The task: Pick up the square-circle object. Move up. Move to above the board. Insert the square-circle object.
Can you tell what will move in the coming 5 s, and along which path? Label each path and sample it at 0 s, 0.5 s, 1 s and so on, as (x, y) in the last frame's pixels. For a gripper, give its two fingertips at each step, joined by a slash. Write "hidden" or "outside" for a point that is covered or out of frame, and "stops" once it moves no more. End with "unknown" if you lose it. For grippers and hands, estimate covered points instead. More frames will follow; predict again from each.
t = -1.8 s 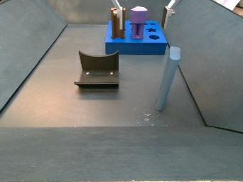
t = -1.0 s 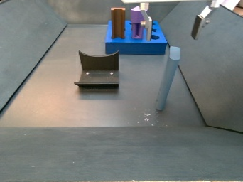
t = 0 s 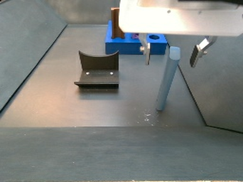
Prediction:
light blue square-circle peg: (167, 78) (167, 78) (166, 76) (165, 75) (162, 74) (166, 58) (165, 41) (160, 27) (151, 16) (142, 4) hidden
gripper: (150, 63)/(189, 65) (150, 68)/(188, 70) (159, 70)/(176, 71) (158, 68)/(174, 68) (156, 66)/(172, 67) (159, 49)/(177, 50) (156, 29)/(175, 30) (156, 6)/(176, 7) outside outside outside

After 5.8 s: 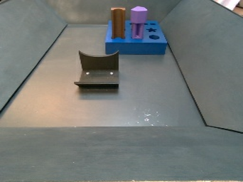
light blue square-circle peg: hidden hidden (137, 1) (139, 2) (140, 2) (145, 4) (151, 7) (153, 8) (152, 8) (152, 9) (151, 10)
gripper: outside outside outside outside outside outside outside outside outside outside outside/(151, 2)

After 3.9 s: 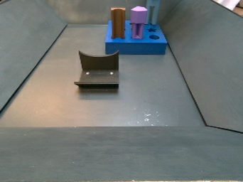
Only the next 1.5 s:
gripper: outside outside outside (149, 6)/(150, 8)

